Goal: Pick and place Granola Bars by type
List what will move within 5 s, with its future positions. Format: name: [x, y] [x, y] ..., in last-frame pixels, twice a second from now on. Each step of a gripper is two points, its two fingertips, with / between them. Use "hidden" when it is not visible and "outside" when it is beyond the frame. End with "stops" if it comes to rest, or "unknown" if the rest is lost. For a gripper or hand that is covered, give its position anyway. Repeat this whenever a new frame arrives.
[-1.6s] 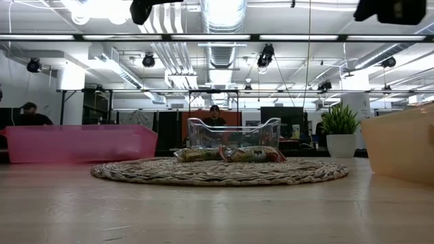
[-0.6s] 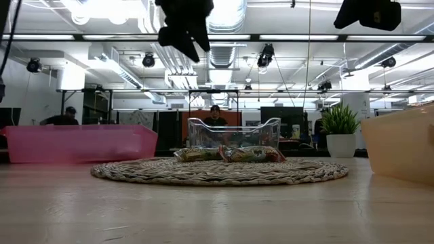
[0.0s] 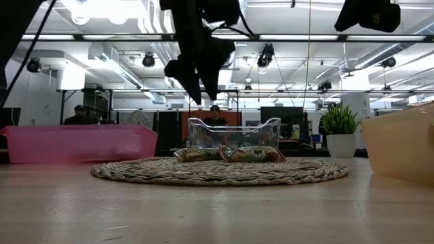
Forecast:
green and yellow granola bar: [202, 155] [202, 155] [202, 155] [202, 155] [202, 152] [202, 140] [202, 129] [214, 106] [225, 89] [235, 80] [264, 52]
robot's left gripper: [198, 101]/[211, 97] [200, 127]/[212, 127] [203, 144]/[215, 145] [202, 153]/[213, 155] [204, 153]/[211, 154] [206, 154]/[210, 154] [200, 143]/[203, 143] [212, 103]/[216, 102] [224, 88]/[227, 86] [232, 82]/[235, 79] [264, 55]/[268, 49]
robot's right gripper: [338, 30]/[338, 30] [338, 30]/[338, 30] [338, 30]/[338, 30] [338, 30]/[338, 30] [338, 30]/[338, 30] [338, 30]/[338, 30] [338, 30]/[338, 30] [336, 31]/[336, 31] [334, 30]/[334, 30] [343, 4]/[343, 4] [361, 8]/[361, 8]

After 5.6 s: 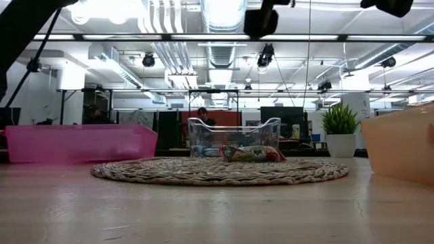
green and yellow granola bar: hidden hidden hidden hidden [397, 12] [410, 19] [416, 22] hidden hidden hidden hidden
robot's left gripper: outside outside outside outside [381, 12]/[386, 1] [406, 15]/[410, 7] [419, 14]/[422, 6] [417, 28]/[427, 5] [420, 11]/[422, 8] outside outside
robot's right gripper: [361, 7]/[361, 7] [363, 5]/[363, 5] [363, 5]/[363, 5] [362, 5]/[362, 5] [362, 5]/[362, 5] [361, 6]/[361, 6] [361, 5]/[361, 5] [361, 5]/[361, 5] [361, 5]/[361, 5] [358, 4]/[358, 4] [322, 3]/[322, 3]

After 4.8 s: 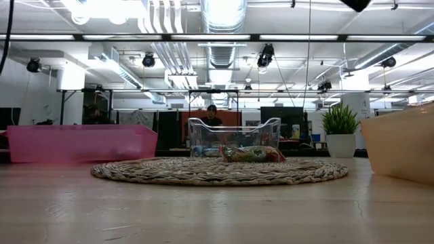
red-ended granola bar: [252, 154] [252, 154] [252, 154] [252, 154] [252, 154] [252, 154] [251, 152] [239, 137] [196, 82] [180, 56] [173, 37]
robot's right gripper: outside [304, 29]/[304, 29] [295, 68]/[292, 73] [278, 105]/[270, 110] [257, 135]/[249, 136] [260, 153]/[250, 152] [262, 163]/[254, 162] [254, 150]/[251, 150] [196, 90]/[196, 91] [179, 56]/[180, 59] [170, 45]/[171, 48]

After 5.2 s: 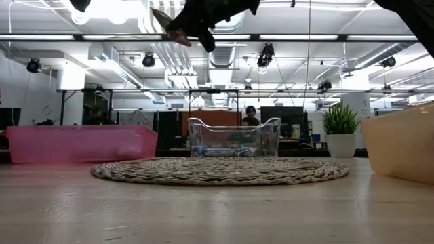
red-ended granola bar: [171, 28] [176, 13] [173, 9] [165, 5] [161, 33] [153, 23] [126, 24] [127, 51] [128, 77] [127, 106] [123, 137]
robot's right gripper: [167, 31]/[169, 34] [171, 14]/[172, 17] [167, 9]/[168, 13] [158, 2]/[160, 6] [155, 29]/[156, 33] [150, 18]/[151, 23] [120, 24]/[120, 28] [117, 62]/[118, 66] [121, 87]/[122, 91] [124, 97]/[128, 108] [123, 103]/[131, 122]

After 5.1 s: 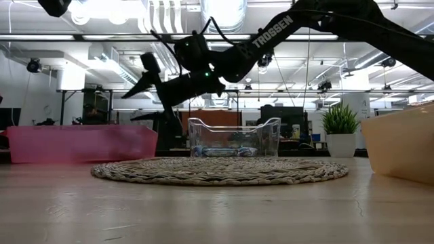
robot's left gripper: outside outside outside outside outside outside outside outside outside [120, 20]/[120, 20] [123, 20]/[123, 20]
robot's right gripper: [123, 100]/[130, 119] [119, 90]/[126, 109] [117, 65]/[118, 69] [122, 33]/[122, 34] outside outside outside outside outside outside [314, 17]/[314, 17]

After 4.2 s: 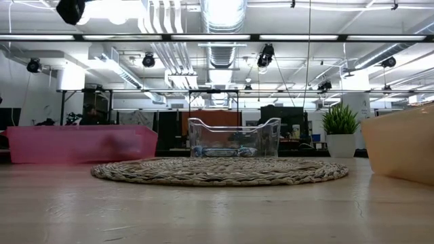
robot's left gripper: [118, 0]/[118, 0] [121, 18]/[121, 18] [121, 35]/[121, 35] [111, 43]/[111, 43] [107, 64]/[107, 64] [107, 75]/[107, 75] stops
robot's right gripper: outside outside [318, 33]/[318, 33] [331, 42]/[331, 42] [334, 47]/[334, 47] [334, 54]/[333, 55] stops

